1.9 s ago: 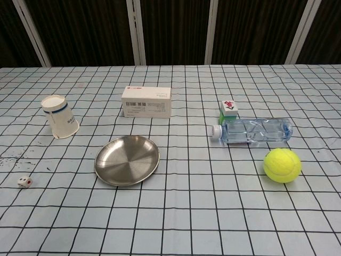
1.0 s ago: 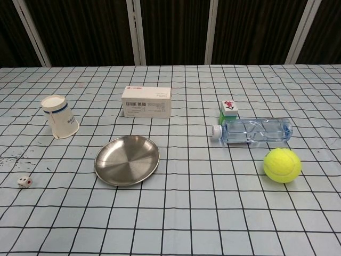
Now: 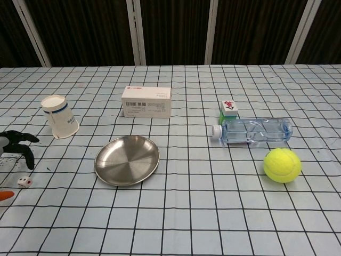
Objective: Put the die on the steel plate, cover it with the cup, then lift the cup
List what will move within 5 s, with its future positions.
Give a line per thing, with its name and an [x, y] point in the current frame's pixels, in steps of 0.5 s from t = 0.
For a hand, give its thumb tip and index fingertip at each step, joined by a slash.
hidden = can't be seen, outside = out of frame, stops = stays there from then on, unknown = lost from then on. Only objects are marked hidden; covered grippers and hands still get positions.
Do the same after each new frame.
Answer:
small white die: [25, 182] [25, 182] [25, 182] [25, 182] [23, 183] [28, 180] [66, 140] [135, 147] [127, 154] [125, 161] [125, 161]
five-fingered robot hand: [13, 194]/[31, 168] [25, 192]/[36, 176] [20, 188]/[30, 174] [22, 188]/[31, 175] [20, 186]/[27, 177] [25, 185]/[31, 173] [63, 144]/[70, 133] [133, 151]/[139, 141] [125, 160]/[132, 145] [121, 176]/[142, 139] [75, 111]/[97, 49]

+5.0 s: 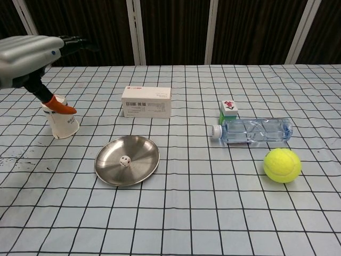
white paper cup with blue stripe: [60, 117] [60, 117] [60, 117] [60, 117] [60, 117] [59, 119] [68, 103] [94, 115] [119, 135] [126, 149] [128, 146]
five-fingered robot hand: [75, 111]/[97, 49] [54, 111]/[71, 69] [51, 115]/[67, 85] [51, 116]/[64, 95] [53, 115]/[66, 97] [49, 116]/[60, 98] [57, 99]/[68, 80] [82, 108]/[98, 89] [108, 128]/[125, 108] [116, 144]/[134, 123] [118, 143]/[135, 123]

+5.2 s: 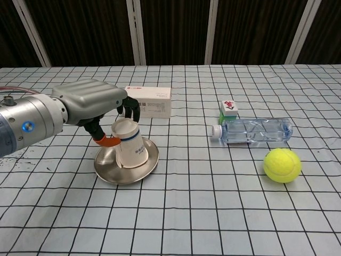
white paper cup with blue stripe: [129, 143] [134, 136] [138, 146] [139, 156] [136, 153] [132, 140] [140, 141] [141, 156] [136, 160] [148, 150] [163, 154]
round steel plate: [126, 159] [128, 155] [131, 159] [132, 165] [131, 163] [130, 156] [132, 156] [137, 165] [135, 172] [140, 170] [150, 168]
five-fingered robot hand: [119, 141]/[136, 121] [123, 135]/[141, 115] [129, 146]/[147, 125] [130, 154]/[148, 134] [126, 151]/[144, 131] [124, 139]/[140, 119] [132, 140]/[147, 120] [132, 154]/[149, 133] [126, 155]/[143, 135] [139, 146]/[155, 126] [153, 152]/[170, 130]

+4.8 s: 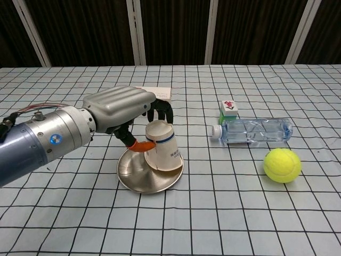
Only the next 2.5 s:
white paper cup with blue stripe: [163, 146] [163, 169] [134, 163] [137, 109] [66, 102] [66, 115]
round steel plate: [150, 167] [151, 171] [137, 173] stops
five-fingered robot hand: [154, 145]/[170, 123] [150, 166]/[169, 143] [123, 158]/[142, 139] [124, 108]/[140, 84] [56, 98]/[67, 78] [57, 112]/[71, 94]

